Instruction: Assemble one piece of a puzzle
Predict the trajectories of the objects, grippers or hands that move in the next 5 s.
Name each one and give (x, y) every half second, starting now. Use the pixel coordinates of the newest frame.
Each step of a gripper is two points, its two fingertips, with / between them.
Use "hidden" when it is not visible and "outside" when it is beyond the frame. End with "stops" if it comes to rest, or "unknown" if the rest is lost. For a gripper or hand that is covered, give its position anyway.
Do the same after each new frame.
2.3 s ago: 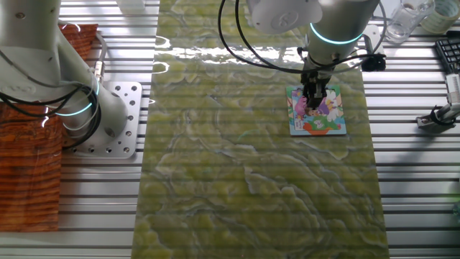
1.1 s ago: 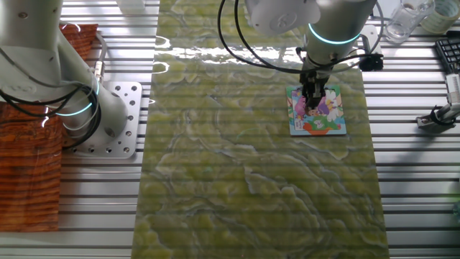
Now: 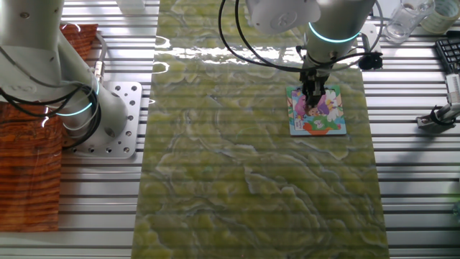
gripper: (306, 84)/(309, 103) (306, 84)/(309, 102) (307, 82)/(310, 101) (309, 76)/(314, 101) (311, 72)/(315, 97) (310, 71)/(314, 95) (311, 71)/(314, 94) (310, 73)/(312, 91) stops

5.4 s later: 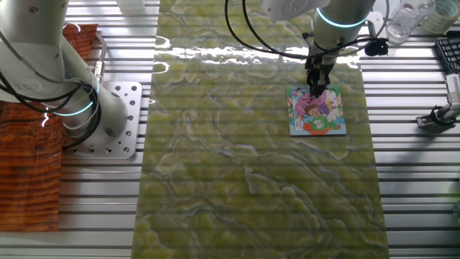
gripper: (310, 75)/(313, 93) (309, 76)/(312, 94) (307, 78)/(309, 96) (307, 81)/(310, 99) (305, 82)/(308, 100) (306, 82)/(309, 100) (307, 79)/(310, 97) (314, 70)/(318, 93) (314, 75)/(317, 90) (316, 84)/(316, 86) (317, 86)/(317, 86)

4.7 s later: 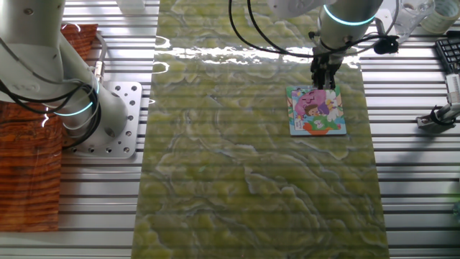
gripper: (317, 85)/(317, 86) (318, 85)/(318, 85) (317, 82)/(318, 90) (316, 78)/(318, 90) (317, 76)/(319, 88) (317, 76)/(318, 88) (316, 76)/(318, 88) (315, 77)/(317, 89) (314, 77)/(316, 89) (315, 73)/(318, 85) (311, 77)/(313, 89)

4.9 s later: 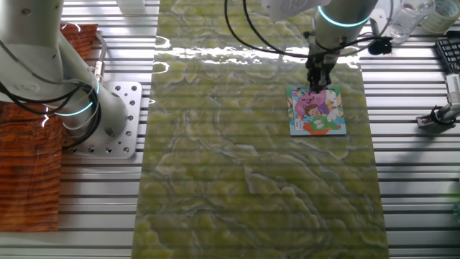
gripper: (312, 76)/(314, 89) (305, 81)/(307, 93) (305, 81)/(307, 93) (302, 82)/(304, 94) stops

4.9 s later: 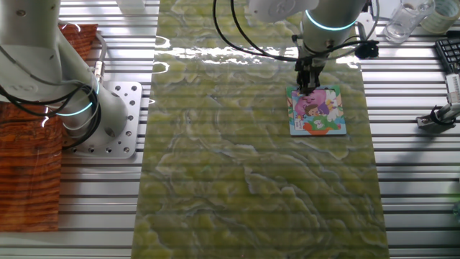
gripper: (301, 79)/(303, 91) (309, 74)/(311, 87) (313, 76)/(315, 88) (313, 79)/(315, 91) (312, 79)/(314, 91) (312, 80)/(314, 92) (313, 78)/(315, 90) (311, 73)/(313, 85) (308, 73)/(309, 85) stops

